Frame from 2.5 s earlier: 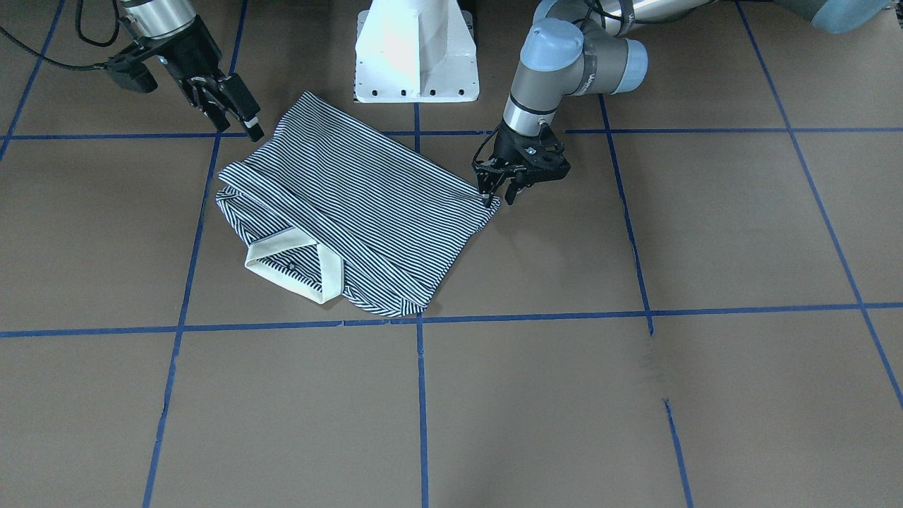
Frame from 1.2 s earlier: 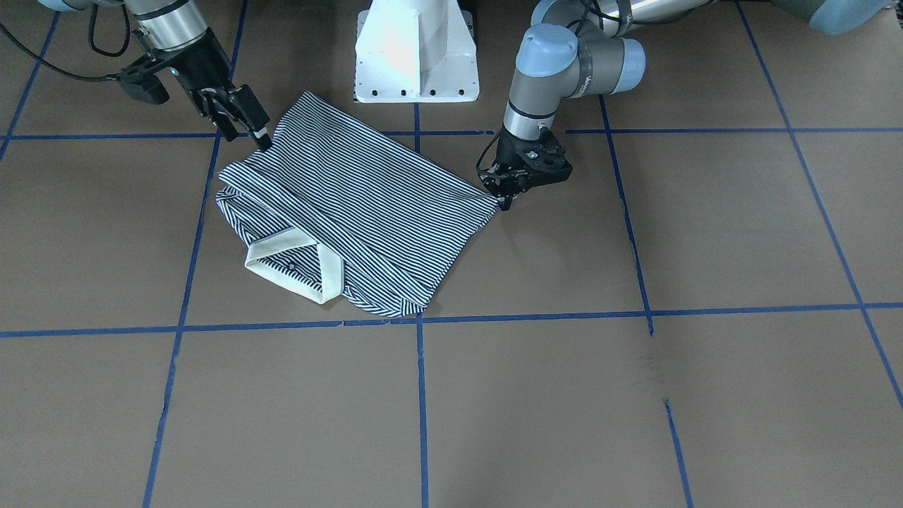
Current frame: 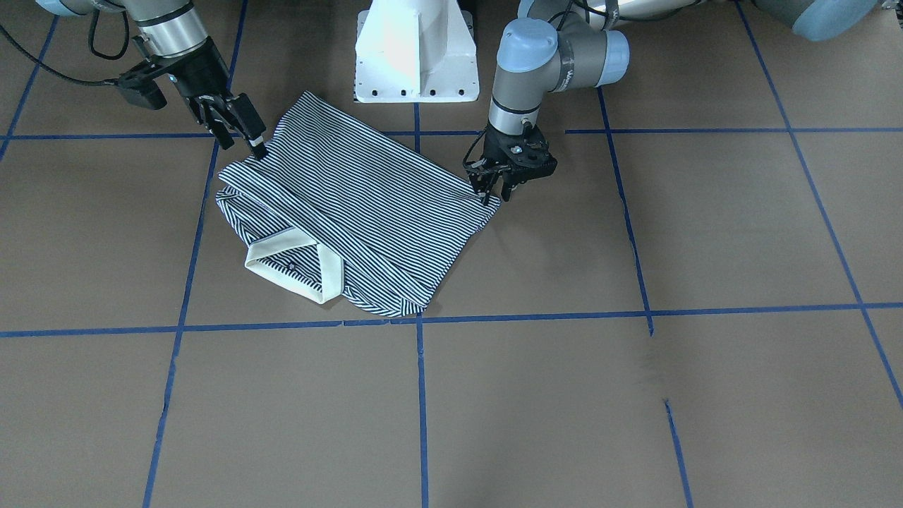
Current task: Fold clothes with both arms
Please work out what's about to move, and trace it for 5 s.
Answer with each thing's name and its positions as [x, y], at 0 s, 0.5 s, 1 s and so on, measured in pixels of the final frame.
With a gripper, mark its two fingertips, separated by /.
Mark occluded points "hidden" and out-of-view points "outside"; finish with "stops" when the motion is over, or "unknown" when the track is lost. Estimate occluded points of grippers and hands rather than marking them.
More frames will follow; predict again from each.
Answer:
striped shirt with white collar: [354, 210] [354, 210] [389, 239] [428, 272] [441, 285] [449, 294] stops
robot's left gripper: [503, 201]/[483, 205] [497, 208]/[494, 209] [529, 249]/[528, 249] [548, 363]/[547, 363] [547, 410]/[540, 411] [571, 341]/[545, 340] [578, 330]/[553, 328] [576, 328]/[551, 326] [575, 327]/[549, 326] stops
robot's right gripper: [263, 159]/[232, 149] [263, 159]/[232, 149] [267, 158]/[236, 149] [278, 154]/[247, 147] [304, 154]/[272, 148] [375, 167]/[334, 161] [422, 175]/[376, 174] [432, 190]/[387, 190] [419, 189]/[374, 190] [384, 189]/[338, 190] [360, 189]/[312, 192]

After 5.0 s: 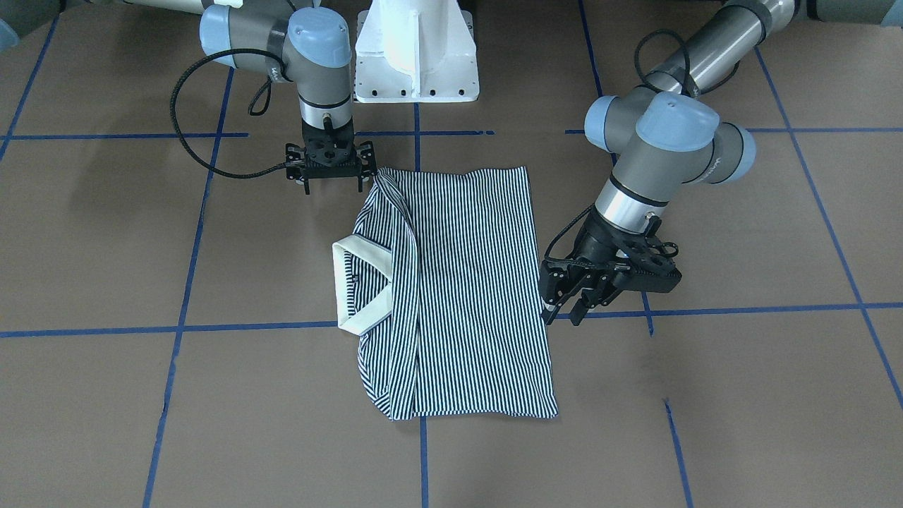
robot's right gripper: [360, 189]/[312, 192] [394, 195]/[347, 200] [414, 199]/[372, 208] [405, 203]/[386, 207] [392, 201]/[392, 201] [369, 197]/[369, 197] [367, 202]/[359, 203] [402, 201]/[370, 209] [413, 197]/[386, 204] [398, 203]/[398, 204] [380, 205]/[380, 205]

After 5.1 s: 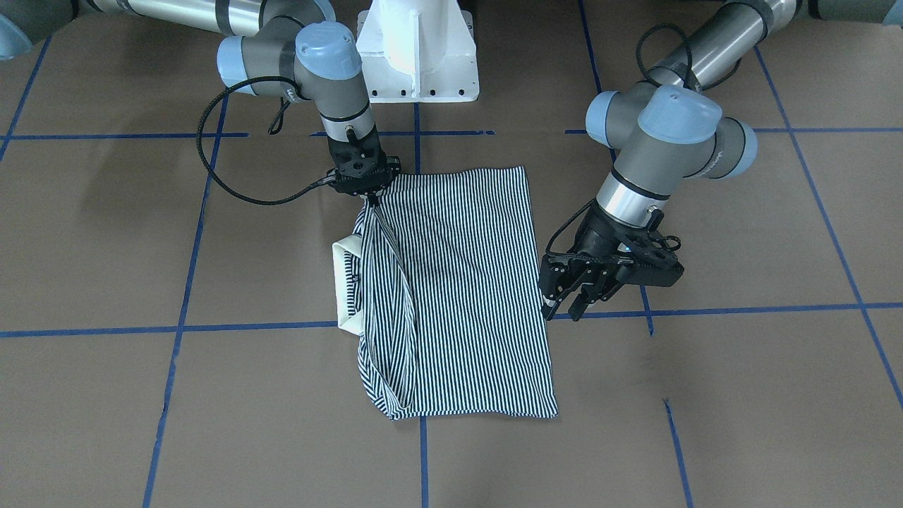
robot's left gripper: [570, 320]/[545, 318] [570, 320]/[545, 318] [571, 320]/[545, 318] [570, 319]/[544, 318] [569, 318]/[544, 317] [569, 318]/[543, 317] [568, 317]/[543, 315] [568, 316]/[542, 314] [569, 315]/[543, 313] [566, 282]/[543, 283] [547, 206]/[527, 209]
robot's right gripper: [376, 204]/[375, 204] [364, 197]/[363, 197] [371, 197]/[353, 201] [382, 200]/[352, 199] [385, 200]/[359, 191] [388, 197]/[360, 185] [386, 198]/[359, 185] [377, 197]/[369, 193] [380, 195]/[378, 194] [379, 188]/[377, 187] [377, 184]/[376, 183]

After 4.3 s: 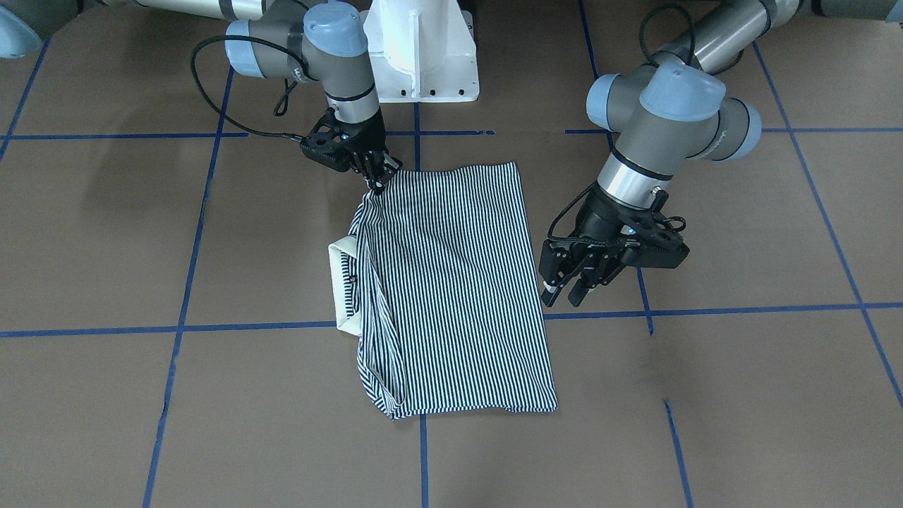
striped shirt with white collar: [444, 291] [445, 290] [446, 289] [446, 289] [446, 289] [446, 289] [445, 285] [437, 260] [430, 236] [423, 219] [424, 249]
robot's left gripper: [570, 303]/[545, 303] [559, 237]/[538, 239] [526, 176]/[505, 182] [520, 166]/[499, 173] [523, 166]/[503, 173] [522, 165]/[504, 172] [518, 167]/[508, 171] [511, 164]/[511, 164] [504, 135]/[504, 136] [499, 97]/[499, 98] [500, 167]/[500, 167]
robot's right gripper: [380, 192]/[379, 191] [377, 185]/[376, 184] [377, 182]/[376, 182] [377, 182]/[375, 181] [377, 182]/[375, 181] [377, 181]/[376, 181] [377, 181]/[375, 181] [376, 182]/[375, 181] [372, 154]/[370, 154] [352, 125]/[351, 124] [349, 199]/[347, 199]

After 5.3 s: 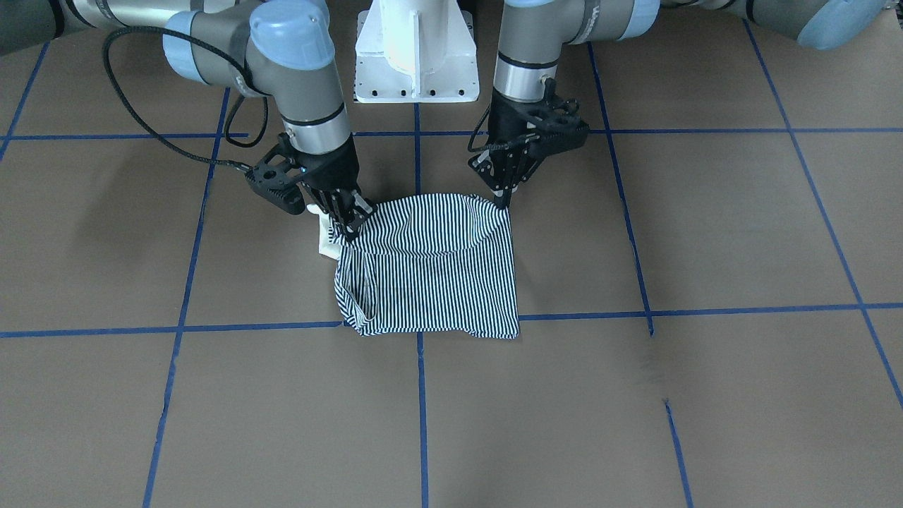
striped shirt with white collar: [425, 265] [423, 281] [421, 296] [420, 303] stops
robot's left gripper: [501, 207]/[500, 207] [517, 305]/[517, 305] [546, 353]/[515, 358] [555, 313]/[499, 316] [717, 291]/[655, 279] outside/[877, 254] outside outside outside outside outside
robot's right gripper: [352, 237]/[350, 236] [355, 311]/[354, 310] [345, 372]/[325, 360] [331, 381]/[283, 356] [170, 367]/[116, 355] outside outside outside outside outside outside

